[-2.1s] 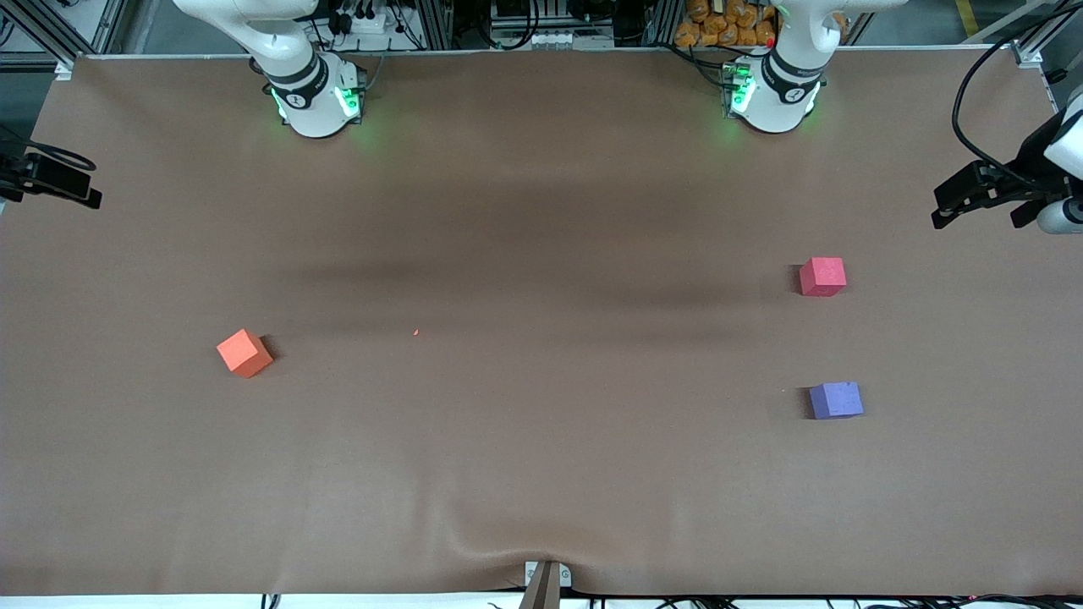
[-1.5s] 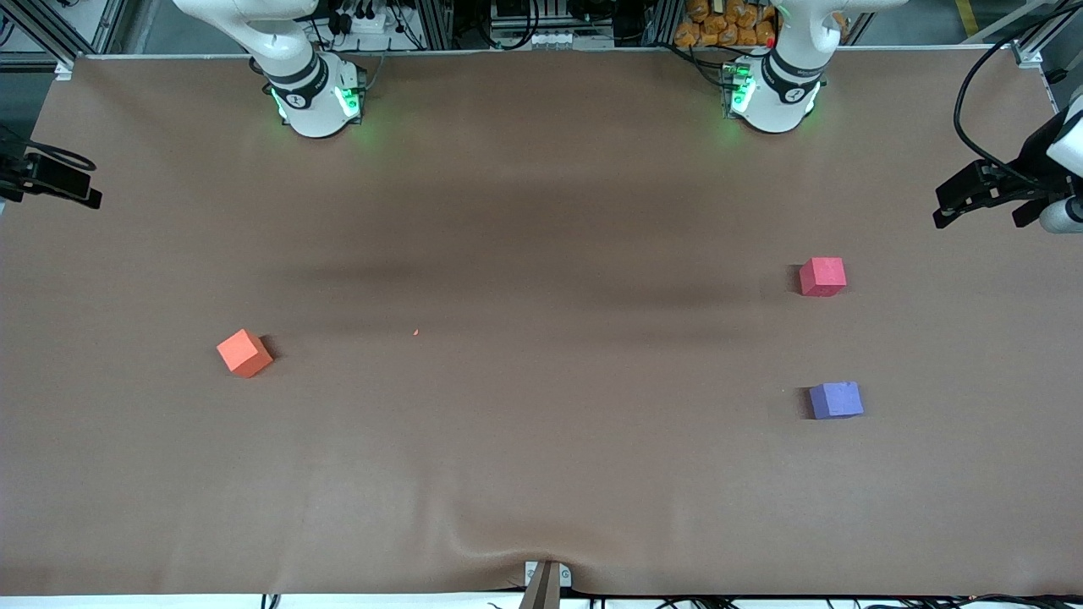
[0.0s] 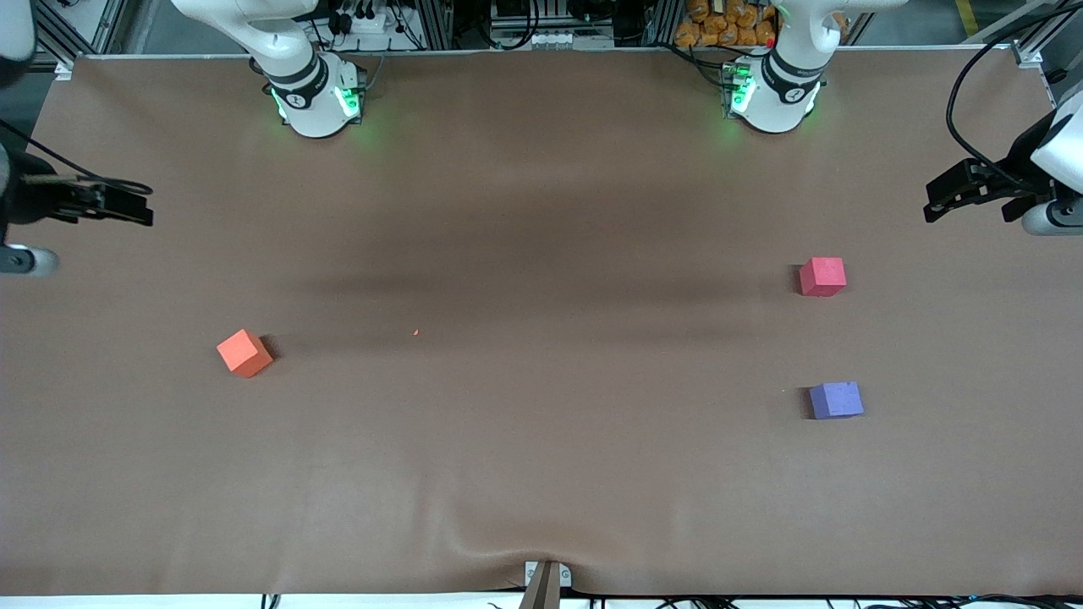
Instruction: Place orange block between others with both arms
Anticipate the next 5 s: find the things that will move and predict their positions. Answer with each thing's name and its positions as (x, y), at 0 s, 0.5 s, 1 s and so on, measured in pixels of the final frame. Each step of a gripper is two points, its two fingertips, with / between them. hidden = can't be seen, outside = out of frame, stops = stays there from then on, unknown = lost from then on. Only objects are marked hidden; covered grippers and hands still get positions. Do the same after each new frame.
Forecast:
orange block: (245, 354) (245, 354) (245, 354) (245, 354) (245, 354) (245, 354) (245, 356) (245, 359) (298, 376) (431, 340) (507, 328)
robot's right gripper: (80, 215)/(149, 218) (119, 240)/(183, 242) (167, 290)/(223, 291) (201, 354)/(246, 338) (200, 375)/(238, 347) (215, 371)/(250, 344) (225, 365)/(259, 338) (233, 366)/(254, 350) (277, 385)/(299, 370) (416, 343)/(439, 339) (540, 320)/(564, 321)

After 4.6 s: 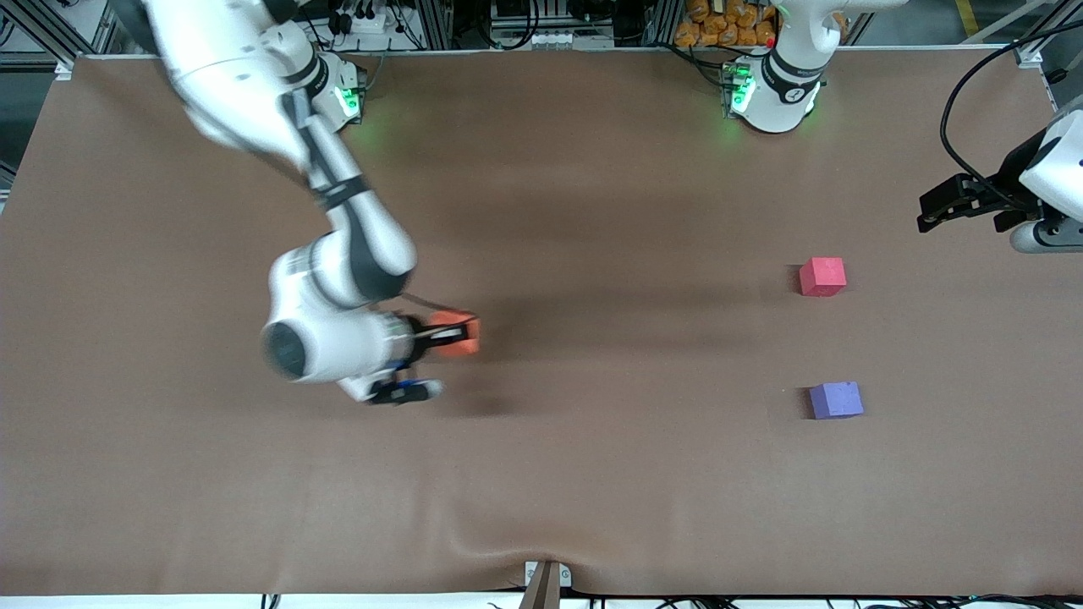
orange block: (454, 333) (517, 326) (580, 320) (585, 325) (589, 331) (594, 336) (594, 337) (594, 337) (594, 337) (594, 337) (619, 349)
robot's left gripper: (923, 227)/(993, 225) (922, 227)/(992, 226) (921, 228)/(991, 226) (920, 227)/(990, 226) (902, 239)/(970, 237) (786, 286)/(845, 273) (658, 316)/(704, 291) (595, 345)/(631, 315) (581, 352)/(615, 321) (580, 355)/(611, 326) (595, 362)/(616, 342)
robot's right gripper: (442, 336)/(466, 333) (550, 320)/(573, 322) (571, 318)/(594, 321) (557, 322)/(596, 327) (522, 327)/(564, 332) (375, 302)/(426, 306) (226, 265)/(285, 264) (70, 237)/(141, 230) outside/(67, 208) (20, 227)/(92, 220) (4, 224)/(77, 221)

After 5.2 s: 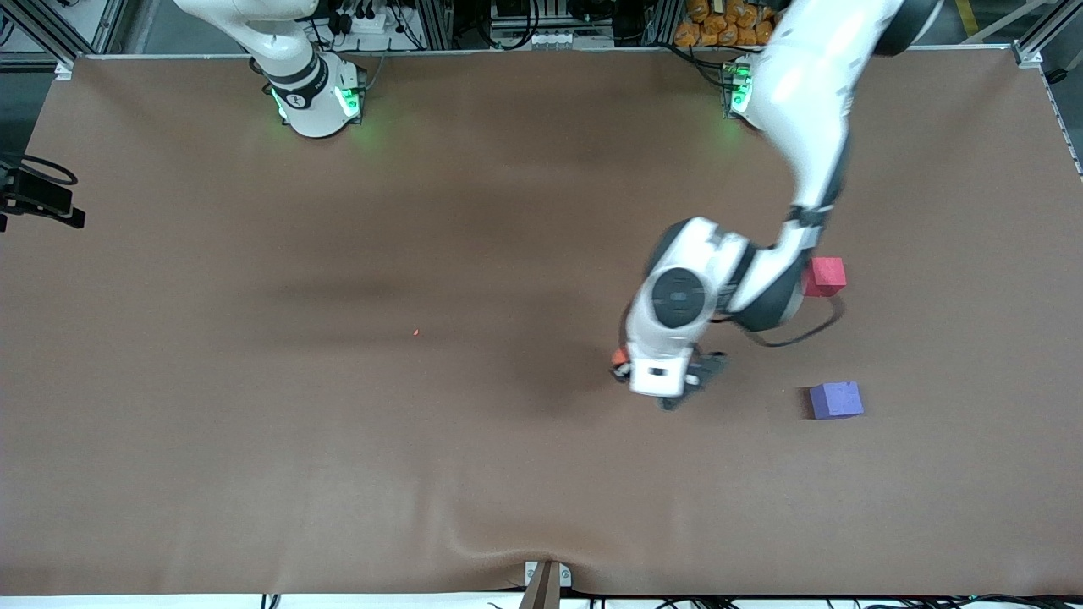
orange block: (636, 357) (773, 332) (864, 315) (867, 324) (848, 335) (838, 338) stops
robot's left gripper: (629, 371)/(652, 352) (769, 348)/(798, 335) (854, 322)/(885, 316) (859, 331)/(888, 328) (836, 341)/(862, 339) (828, 343)/(855, 342) (824, 343)/(851, 343) (823, 344)/(850, 343) (821, 345)/(847, 345) (818, 345)/(849, 345) (823, 348)/(869, 348)

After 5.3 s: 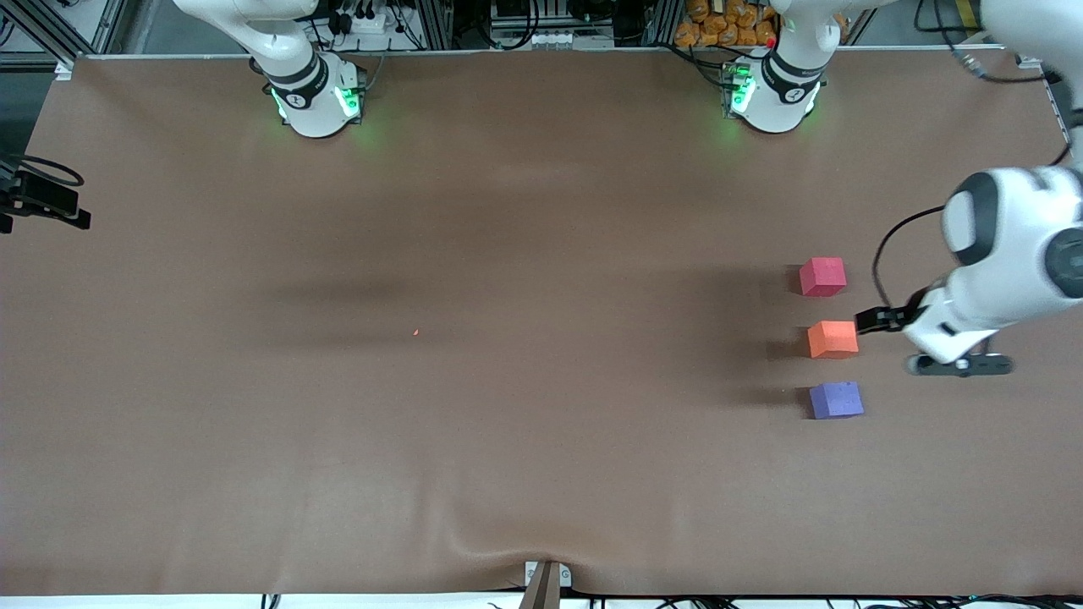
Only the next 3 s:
robot's left gripper: (864, 330)/(917, 329) (939, 290)/(1006, 286) (989, 236)/(1067, 229) (1031, 211)/outside (1014, 191)/outside (970, 186)/(1041, 180) (949, 170)/(1020, 165)

